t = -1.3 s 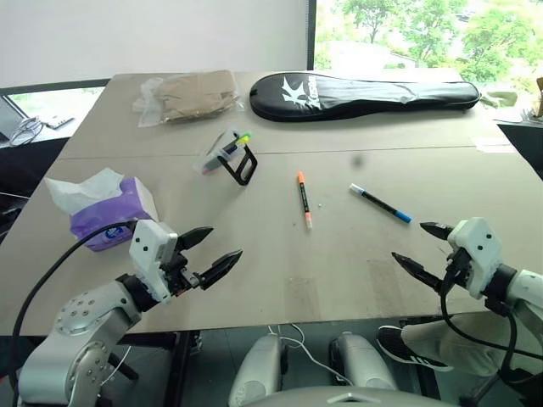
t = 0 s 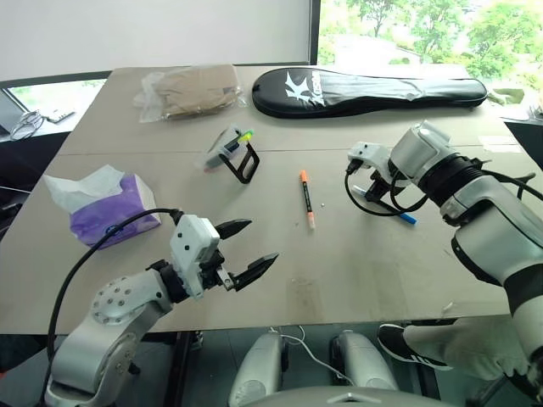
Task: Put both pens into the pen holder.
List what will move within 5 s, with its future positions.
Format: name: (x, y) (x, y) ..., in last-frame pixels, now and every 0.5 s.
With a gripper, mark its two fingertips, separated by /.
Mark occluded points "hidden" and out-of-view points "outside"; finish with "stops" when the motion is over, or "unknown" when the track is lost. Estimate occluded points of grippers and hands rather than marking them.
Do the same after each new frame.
blue and black marker pen: (383, 204) (351, 196) (319, 187) (303, 184) (282, 159) (251, 123) (238, 111) hidden hidden (238, 146) (241, 145)
left gripper: (252, 220)/(279, 254) (262, 193)/(287, 207) (276, 178)/(298, 180) (292, 184)/(305, 188) (281, 160)/(287, 161) (256, 117)/(261, 120) (247, 101)/(258, 106) (250, 102)/(280, 113) (271, 152)/(301, 158) (294, 186)/(317, 186) (307, 186)/(320, 186)
right gripper: (375, 192)/(367, 200) (342, 181)/(338, 187) (309, 169)/(307, 173) (293, 167)/(291, 170) (320, 150)/(304, 175) (352, 145)/(327, 185) (361, 151)/(336, 192) (365, 150)/(338, 190) (384, 155)/(355, 195) (422, 184)/(395, 224) (434, 195)/(408, 236)

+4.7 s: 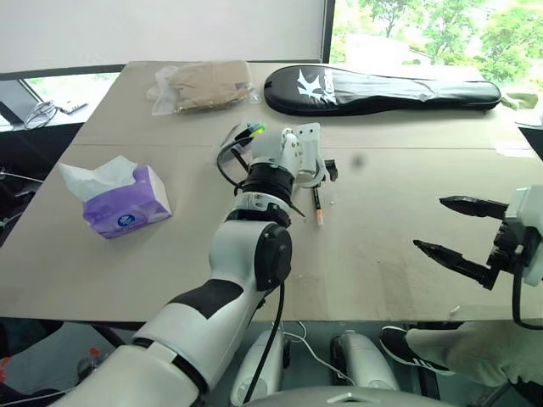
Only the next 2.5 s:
orange and black marker pen: (316, 196) (316, 194) (296, 90) (281, 97) (264, 119) (241, 143)
left gripper: (300, 186)/(322, 186) (312, 186)/(318, 186) (309, 63)/(315, 68) (299, 74)/(304, 79) (283, 83)/(298, 96) (263, 84)/(291, 109)
right gripper: (439, 200)/(413, 241) (431, 192)/(404, 233) (414, 177)/(387, 218) (411, 155)/(381, 201) (408, 153)/(378, 200) (402, 158)/(373, 203)

